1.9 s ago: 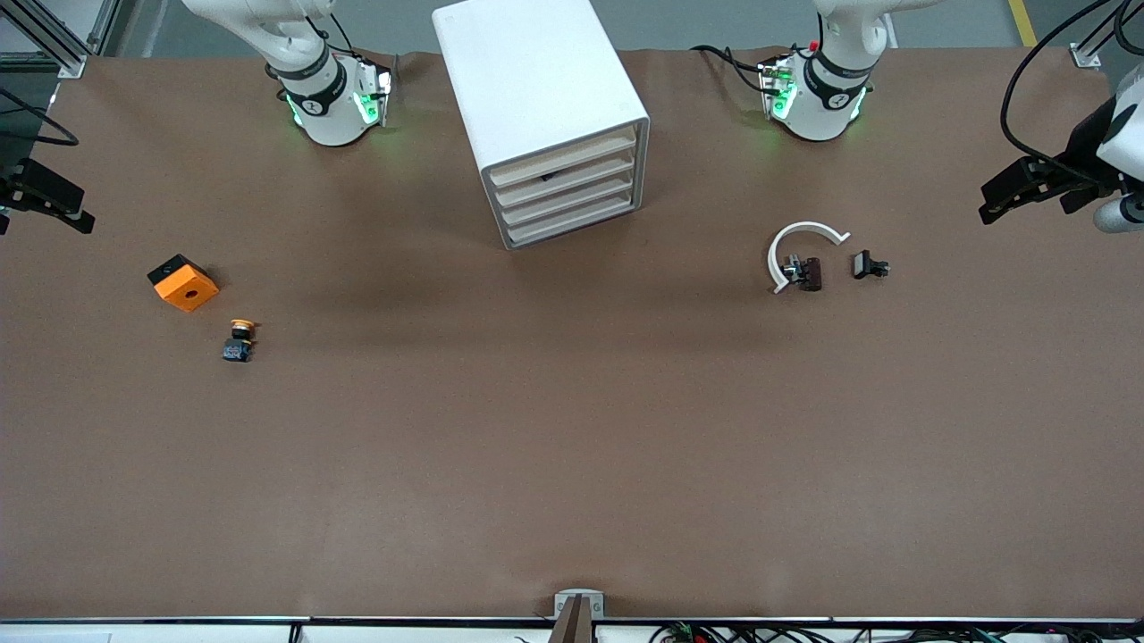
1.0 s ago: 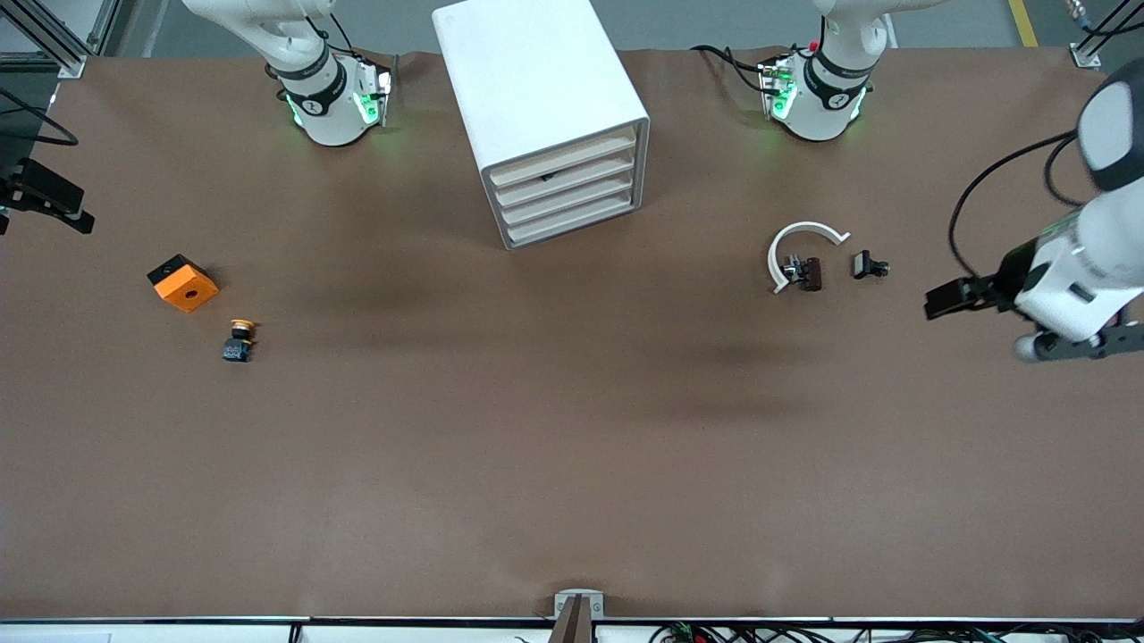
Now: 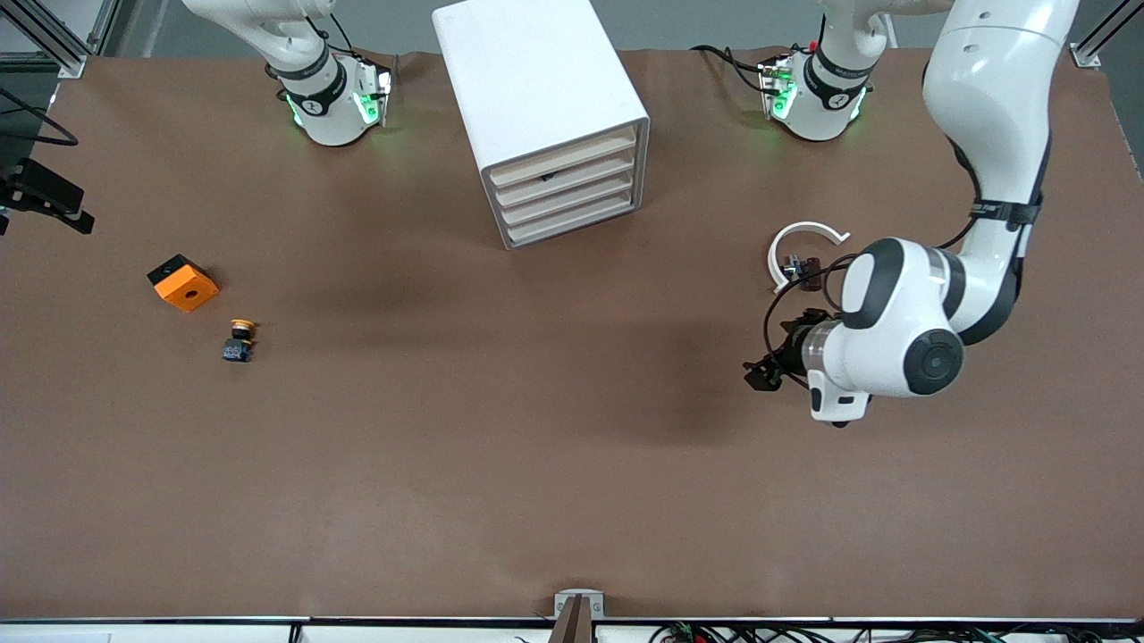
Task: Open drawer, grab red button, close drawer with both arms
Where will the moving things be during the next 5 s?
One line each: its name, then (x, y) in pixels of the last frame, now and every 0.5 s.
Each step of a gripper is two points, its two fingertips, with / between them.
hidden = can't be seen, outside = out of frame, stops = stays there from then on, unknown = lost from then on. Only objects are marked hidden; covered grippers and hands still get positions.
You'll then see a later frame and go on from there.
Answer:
white drawer: (547, 129) (547, 129) (547, 129) (547, 129) (547, 129) (547, 129) (547, 129) (549, 135) (555, 149) (568, 175) (581, 200)
red push button with black base: hidden hidden hidden hidden hidden hidden hidden (560, 173) (564, 179) (577, 201) (591, 226)
robot's left gripper: (748, 366)/(782, 329) (683, 346)/(696, 300) (634, 295)/(635, 250) (606, 257)/(606, 215) (584, 224)/(579, 188) (572, 204)/(568, 180) (564, 189)/(562, 173) (564, 186)/(563, 180) (573, 199)/(572, 194) (588, 228)/(587, 223) (601, 253)/(600, 248)
robot's right gripper: (7, 227)/(88, 226) (7, 227)/(88, 226) (7, 228)/(88, 226) (7, 228)/(88, 226) (8, 228)/(89, 226) (9, 228)/(89, 226) (8, 228)/(89, 226) (5, 227)/(87, 226) (22, 233)/(103, 231) (171, 220)/(243, 229) (356, 197)/(418, 220)

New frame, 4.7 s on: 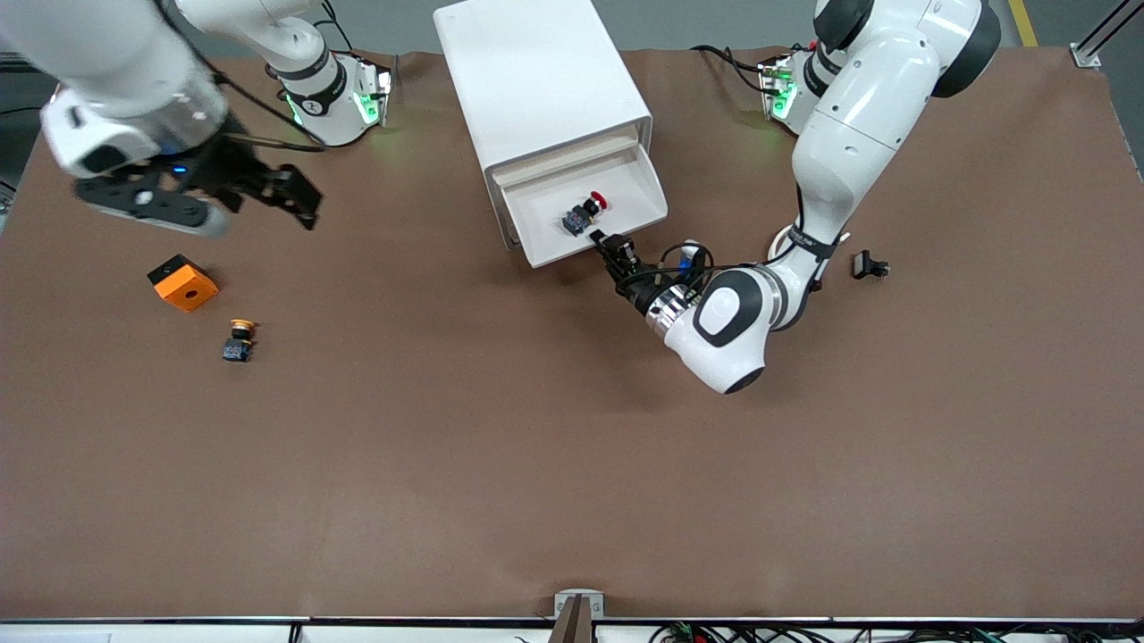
white drawer: (574, 188) (584, 207) (586, 221) (586, 229) (586, 229) (586, 229) (586, 229) (586, 229) (586, 229) (586, 228) (576, 208)
red push button with black base: (583, 213) (595, 234) (596, 249) (597, 257) (597, 257) (597, 257) (597, 257) (597, 257) (569, 256) (434, 269) (315, 335)
robot's left gripper: (593, 239)/(593, 234) (606, 260)/(605, 255) (633, 293)/(631, 276) (655, 317)/(652, 281) (704, 352)/(705, 306) (758, 374)/(764, 321) (780, 377)/(814, 333) (716, 364)/(758, 333) (672, 336)/(715, 314) (631, 308)/(677, 296) (602, 272)/(649, 262)
robot's right gripper: (246, 206)/(315, 222) (405, 194)/(464, 220) (509, 207)/(561, 230) (541, 234)/(589, 260) (559, 242)/(603, 268) (563, 249)/(605, 275) (573, 255)/(601, 272) (582, 258)/(600, 269) (548, 252)/(569, 265) (423, 280)/(449, 288) (305, 348)/(330, 350)

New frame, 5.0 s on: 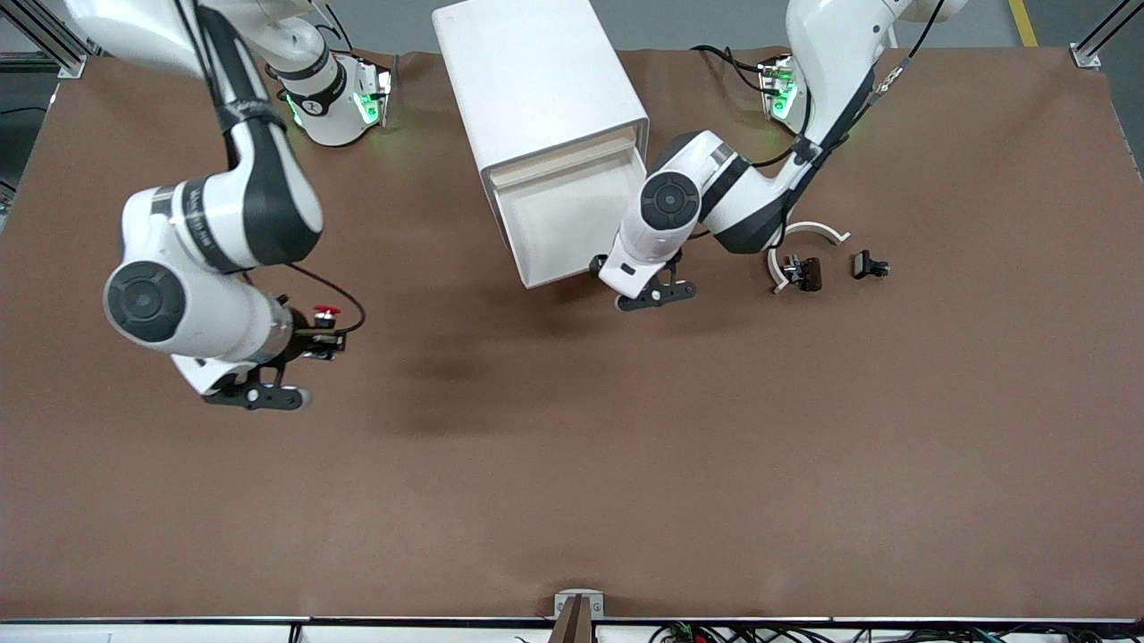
white drawer: (577, 211) (559, 164) (551, 142) (547, 130) stops
red push button with black base: (320, 332) (247, 370) (268, 360) (282, 357) stops
robot's left gripper: (605, 274)/(651, 264) (572, 231)/(617, 221) (556, 205)/(600, 195) (553, 206)/(598, 194) (601, 274)/(644, 254) (711, 326)/(753, 298) (835, 350)/(877, 317) (912, 327)/(967, 298) (967, 270)/(1038, 249) (982, 229)/(1056, 217) (951, 199)/(1026, 192)
robot's right gripper: (311, 344)/(336, 346) (238, 384)/(261, 383) (257, 369)/(278, 368) (274, 371)/(294, 370) (274, 370)/(301, 369) (245, 358)/(294, 354) (201, 325)/(256, 319) (116, 280)/(181, 274) (59, 273)/(131, 270) (32, 260)/(107, 256) (33, 261)/(109, 258)

